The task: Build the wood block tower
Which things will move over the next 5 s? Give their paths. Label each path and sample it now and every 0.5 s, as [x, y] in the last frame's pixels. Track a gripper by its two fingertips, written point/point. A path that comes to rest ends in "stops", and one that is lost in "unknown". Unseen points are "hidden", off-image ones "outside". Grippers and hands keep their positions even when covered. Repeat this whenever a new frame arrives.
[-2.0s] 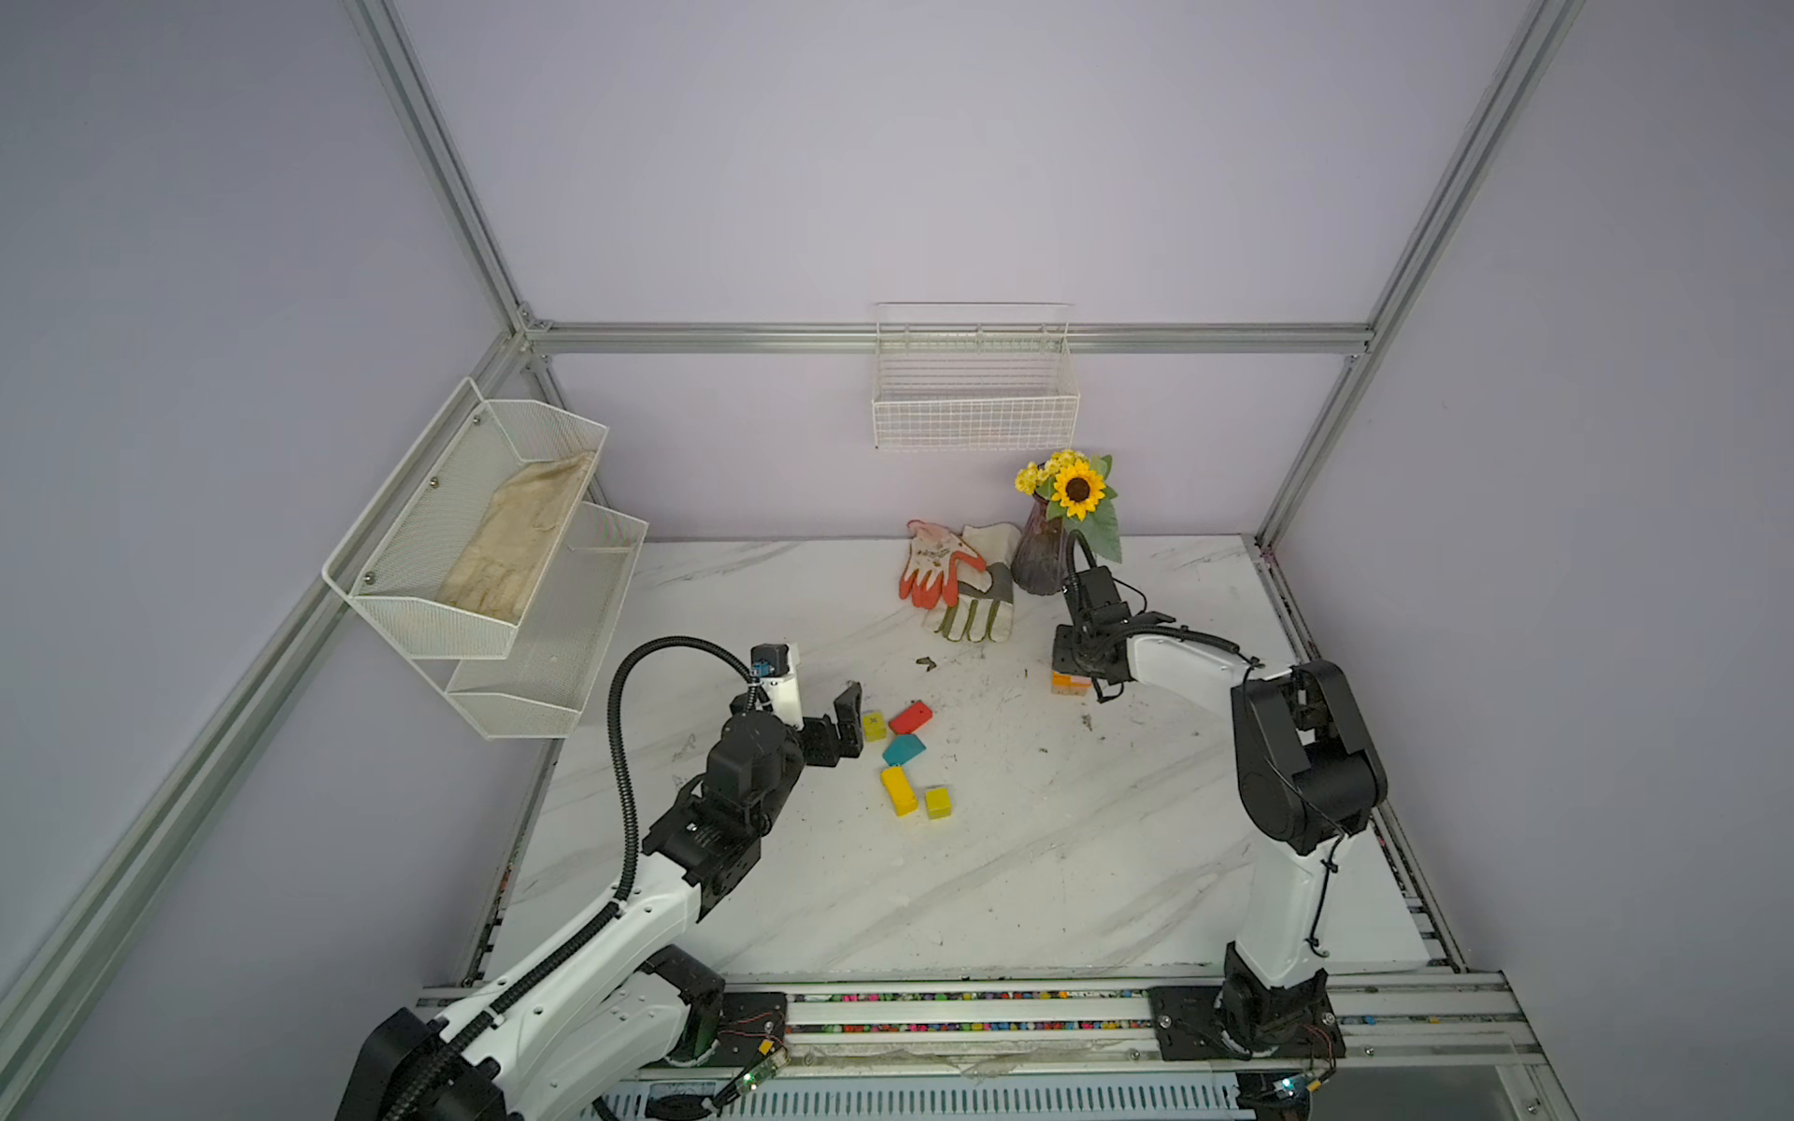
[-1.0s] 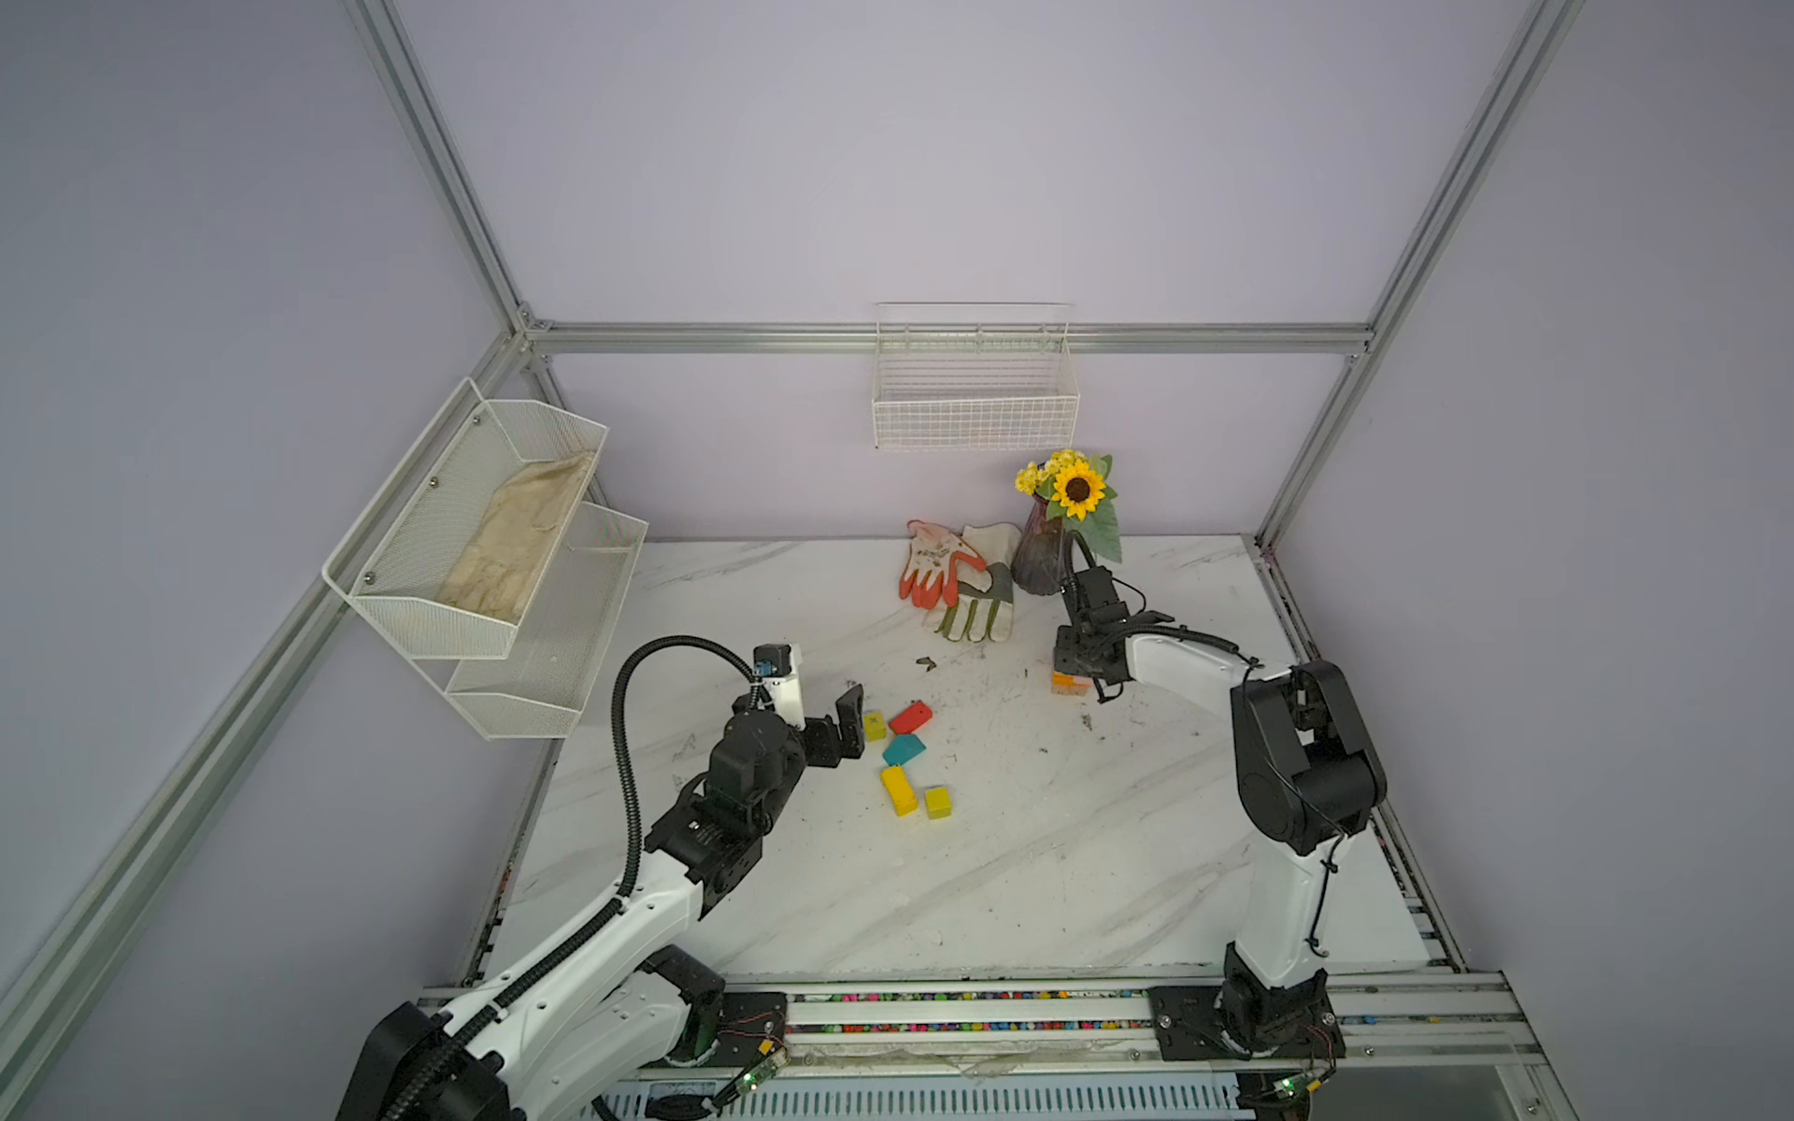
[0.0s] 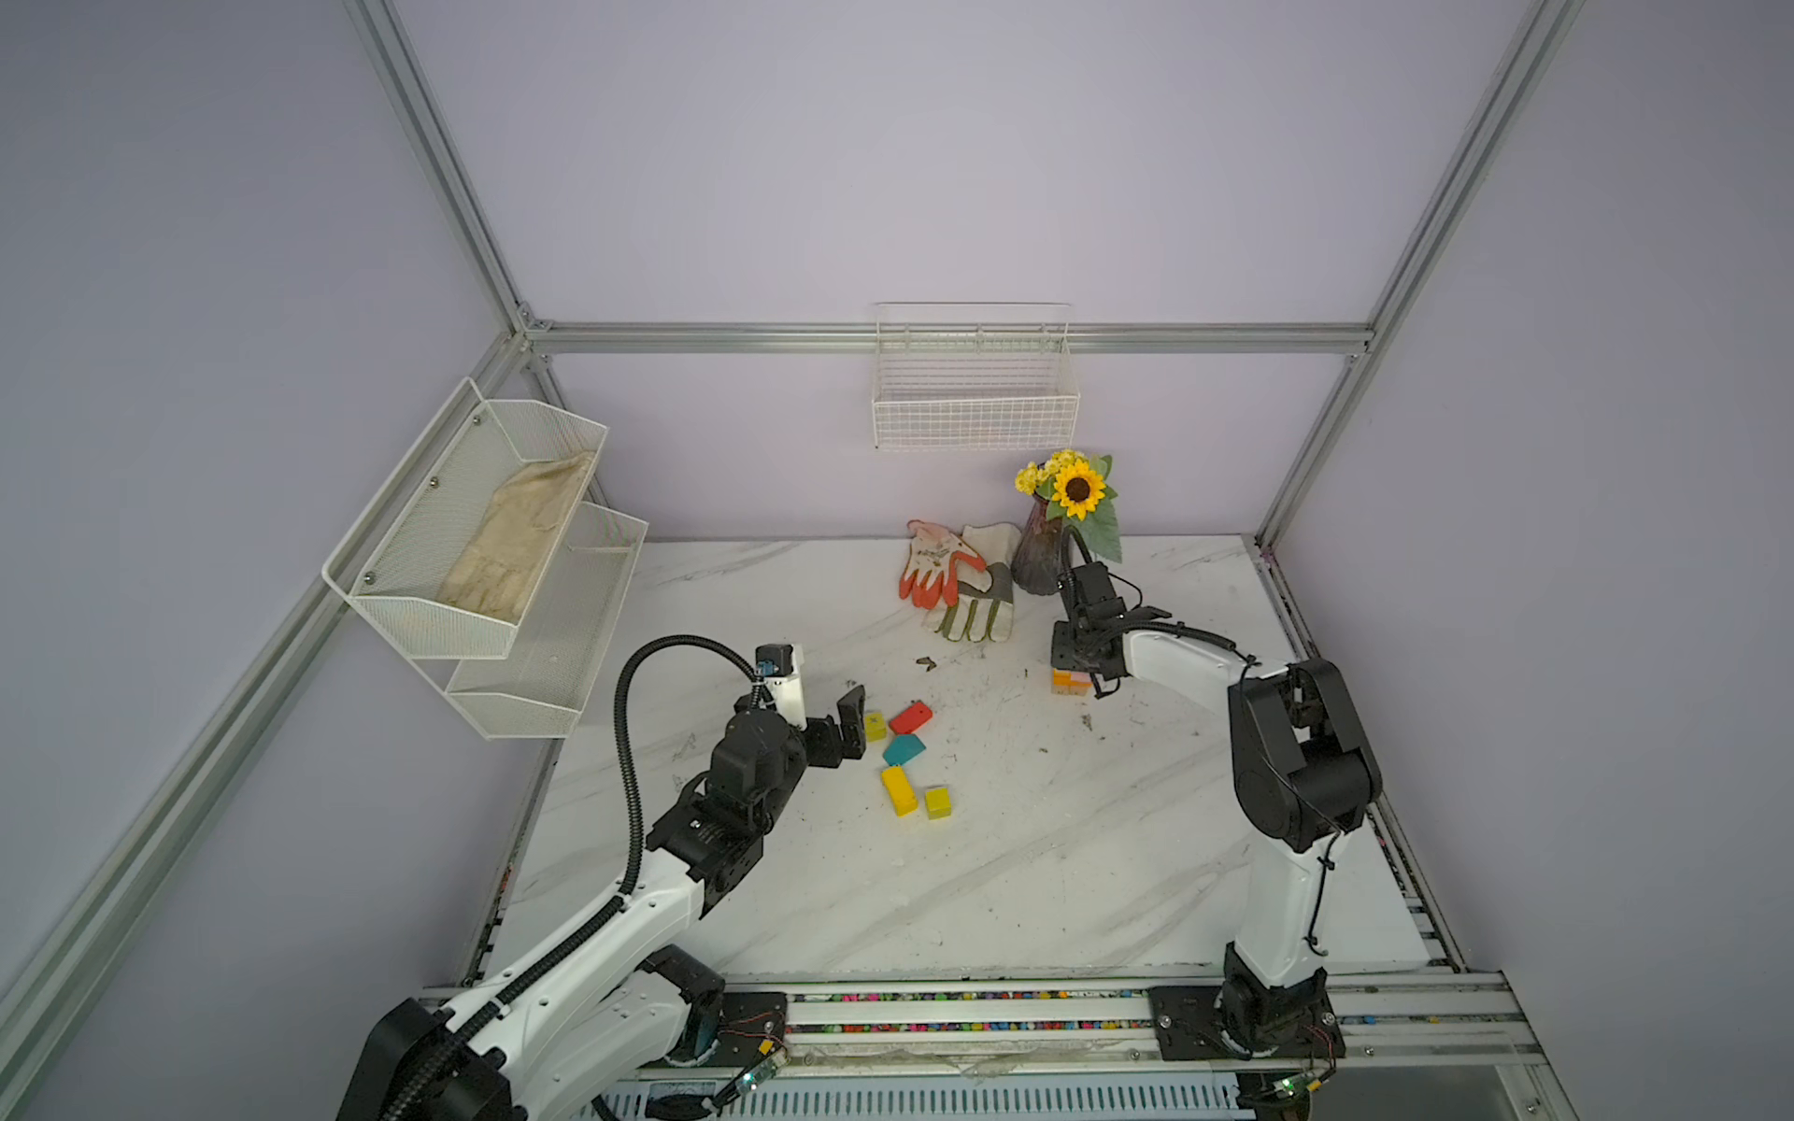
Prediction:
robot's left gripper: [790, 686]/[862, 690] [791, 686]/[862, 690] [791, 687]/[862, 691] [791, 687]/[862, 691] [790, 687]/[861, 690] [766, 688]/[837, 675] [850, 686]/[907, 694] [871, 704]/[930, 715] [763, 664]/[838, 651] stops
robot's right gripper: [1065, 649]/[1092, 652] [1067, 653]/[1094, 655] [1068, 655]/[1095, 657] [1067, 656]/[1089, 657] [1061, 654]/[1091, 655] [1011, 610]/[1052, 617] [1033, 621]/[1069, 628] [1088, 586]/[1133, 595] [953, 638]/[992, 630] [909, 698]/[945, 684] [889, 722]/[929, 702]

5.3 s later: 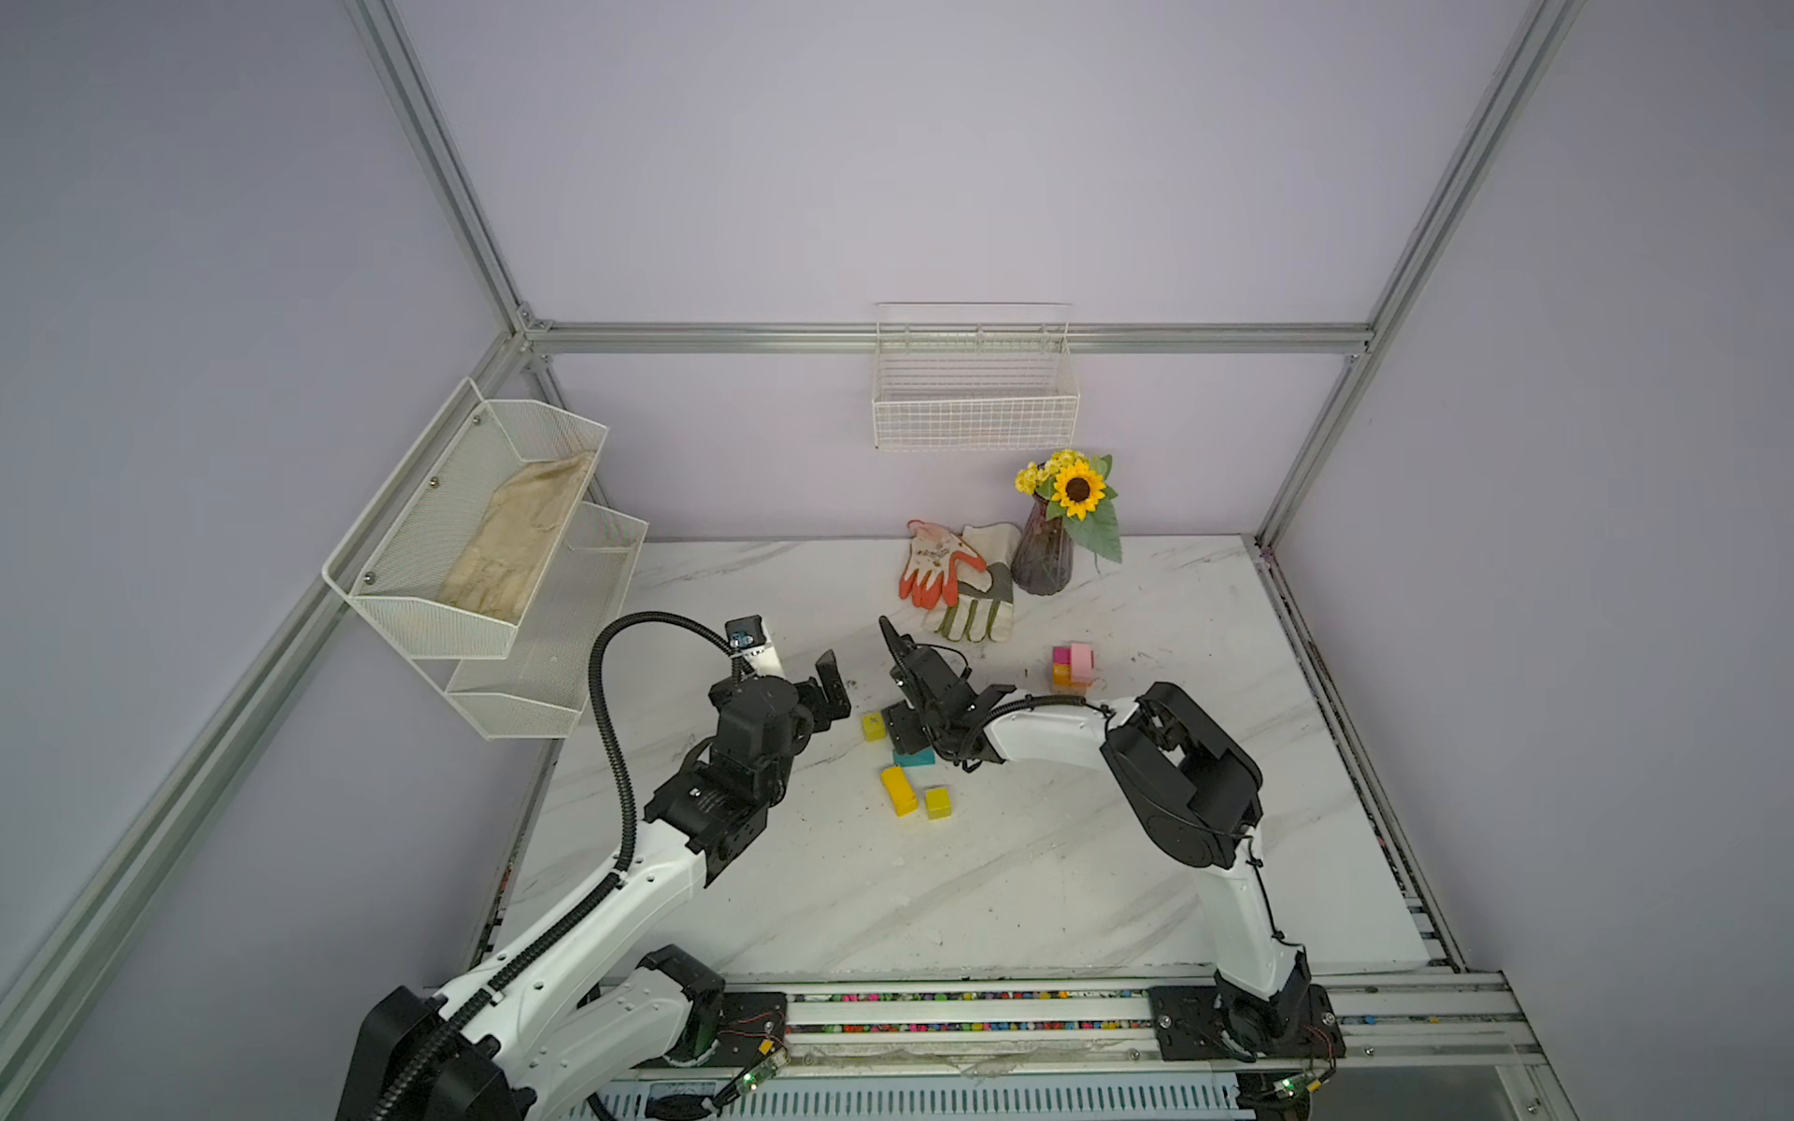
red block: hidden hidden hidden hidden hidden [1024, 567] [1039, 596] [1037, 650] [1049, 649] stops
robot's right gripper: [891, 722]/[932, 701] [892, 721]/[932, 701] [898, 723]/[933, 706] [909, 690]/[948, 677] [979, 594]/[1021, 589] [996, 590]/[1035, 565] [1023, 603]/[1035, 559] [1035, 673]/[1033, 635] [1045, 670]/[1043, 633] stops

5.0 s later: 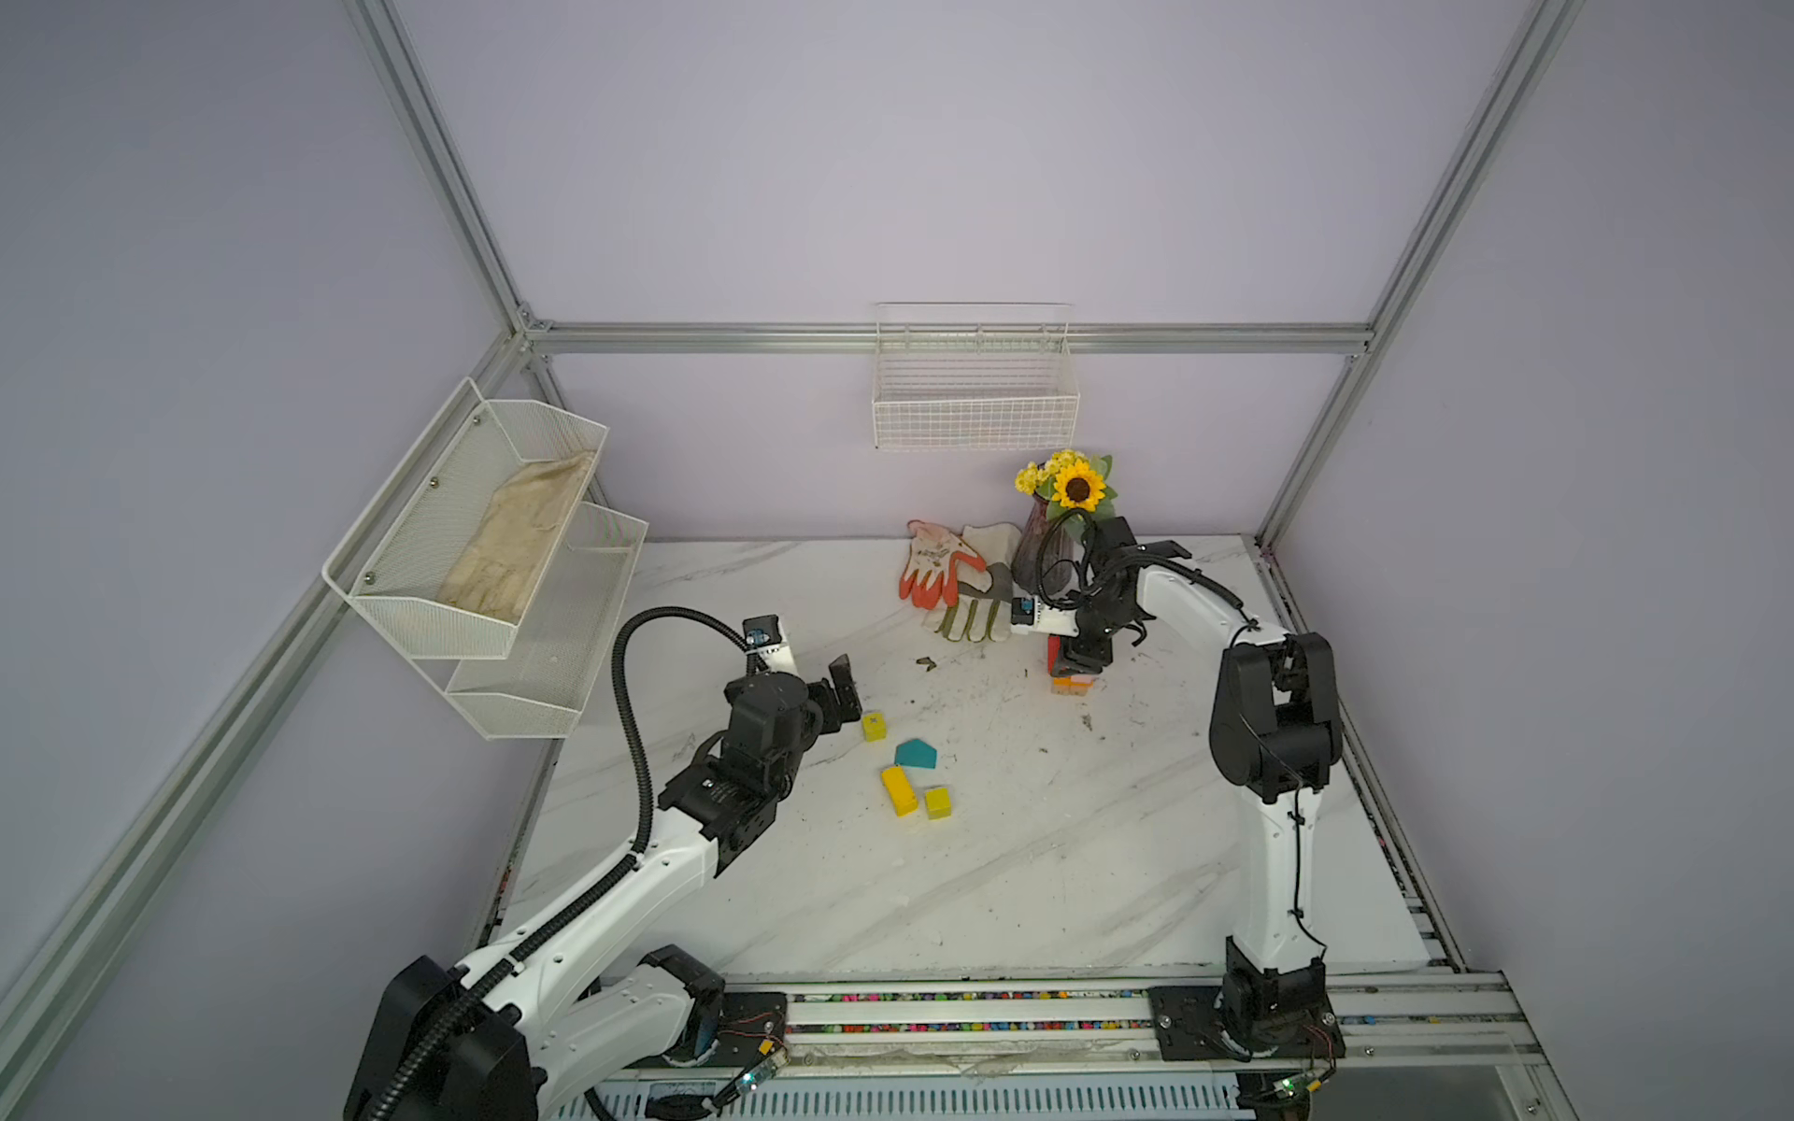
robot's left gripper: [773, 671]/[845, 659] [774, 672]/[846, 661] [775, 673]/[847, 662] [775, 673]/[847, 662] [775, 673]/[847, 663] [775, 673]/[848, 663] [780, 674]/[853, 664] [838, 683]/[903, 680] [929, 675]/[984, 669] [957, 662]/[1010, 654] [980, 654]/[1030, 647]
robot's right gripper: [1054, 673]/[1053, 638] [1055, 678]/[1054, 644] [1056, 677]/[1056, 644] [1056, 676]/[1056, 642] [1059, 676]/[1060, 639] [1049, 661]/[1052, 620] [1053, 558]/[1083, 523] [1153, 613]/[1169, 619] [1164, 683]/[1165, 684] [1135, 678]/[1136, 679] [1115, 673]/[1116, 674]

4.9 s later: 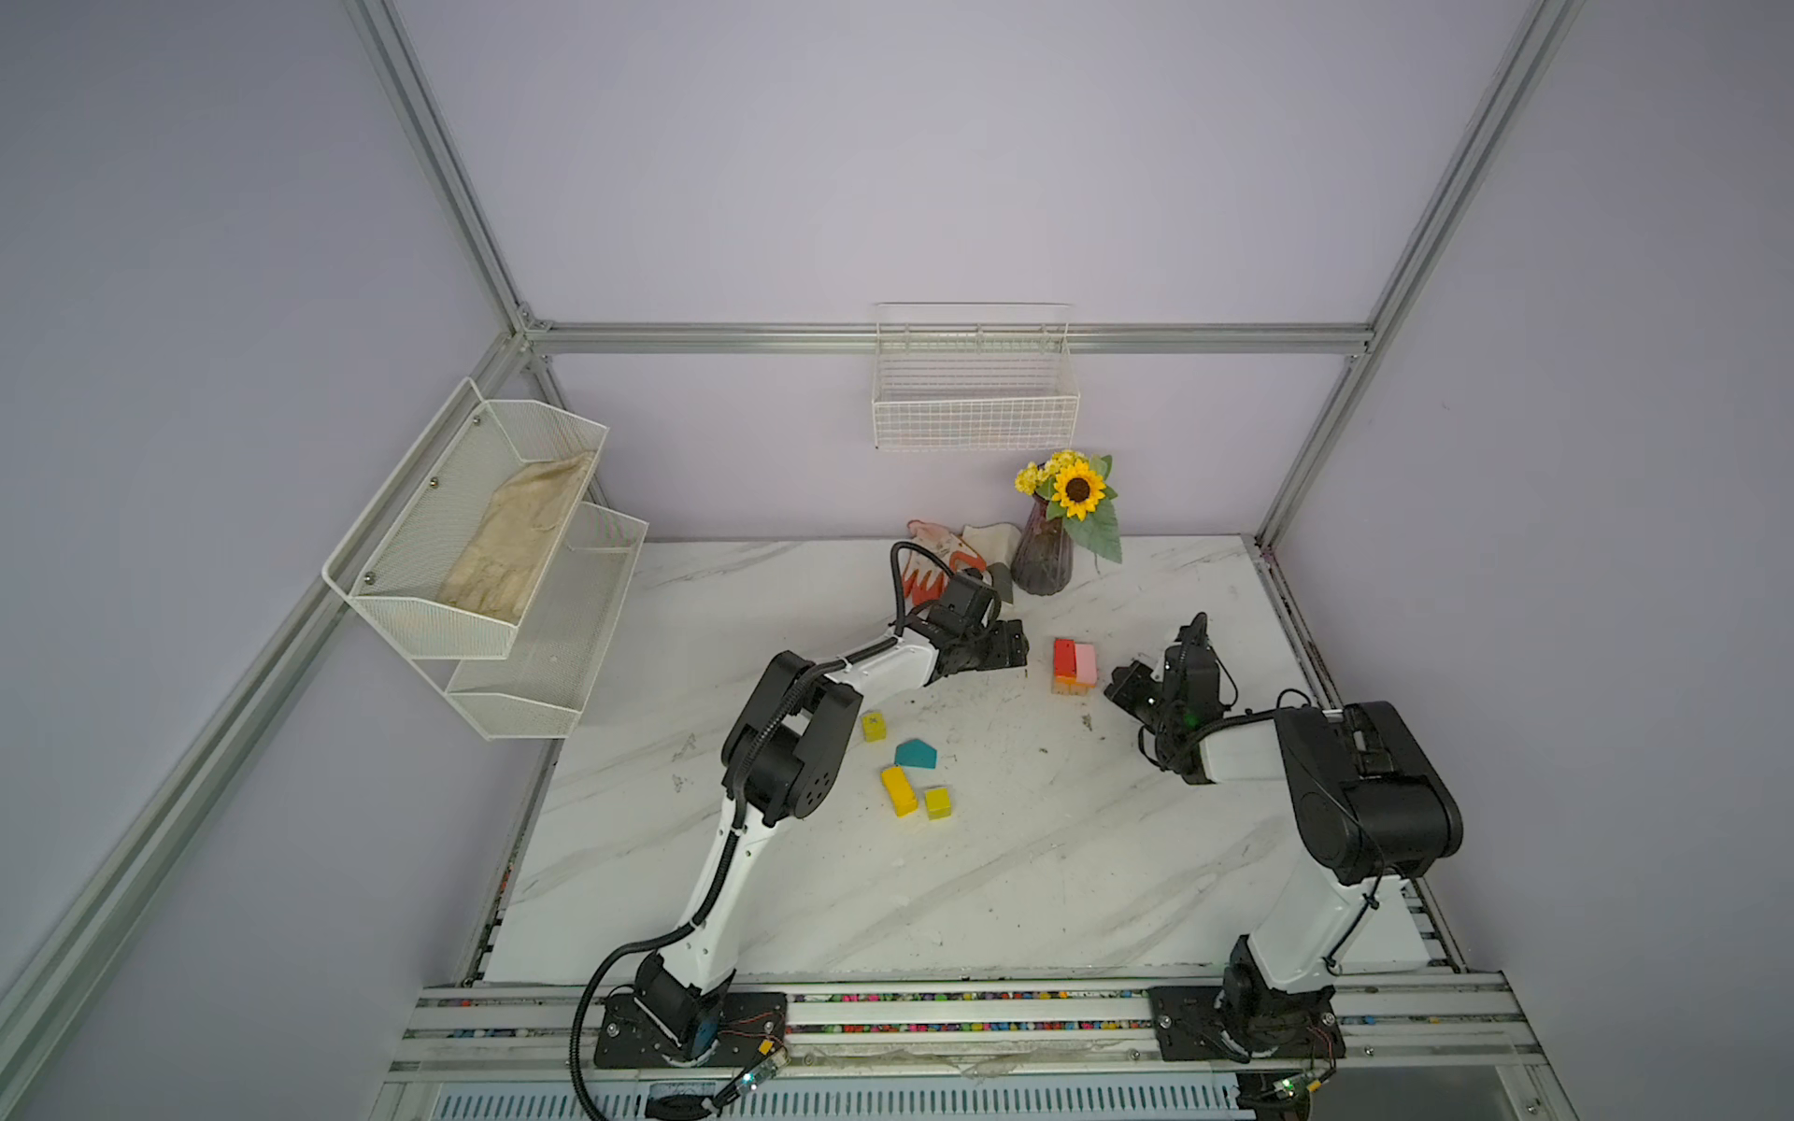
robot's left gripper: [979, 654]/[1029, 647] [987, 662]/[1028, 659] [999, 660]/[1039, 658] [1002, 660]/[1041, 659] stops

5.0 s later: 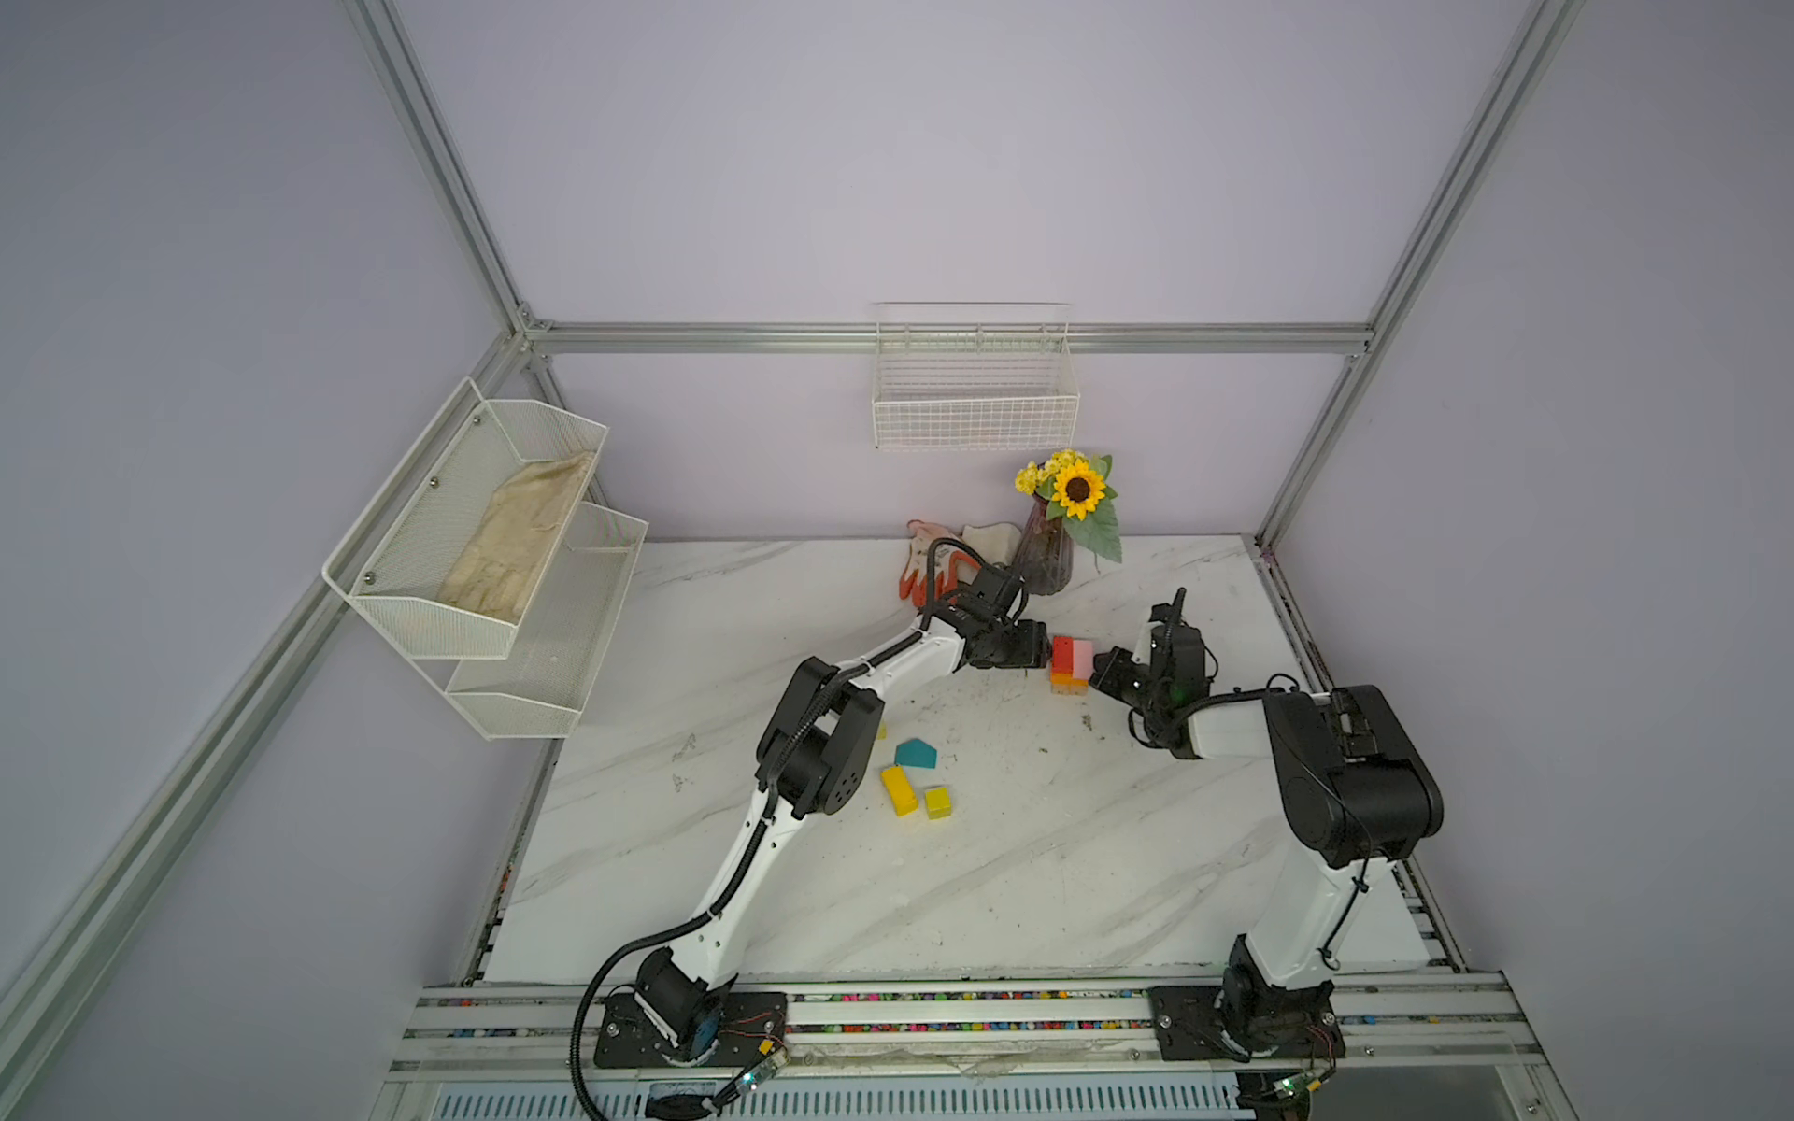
robot's left gripper: [1015, 654]/[1053, 652] [1014, 653]/[1052, 651] [1012, 655]/[1051, 653] [974, 663]/[1015, 662] [778, 682]/[843, 673] [708, 743]/[775, 723] stops
robot's right gripper: [1093, 660]/[1094, 660] [1095, 662]/[1096, 662] [1098, 663]/[1099, 663] [1117, 624]/[1128, 630] [1101, 588]/[1117, 594] [1070, 599]/[1080, 601] [1061, 618]/[1068, 619] stops

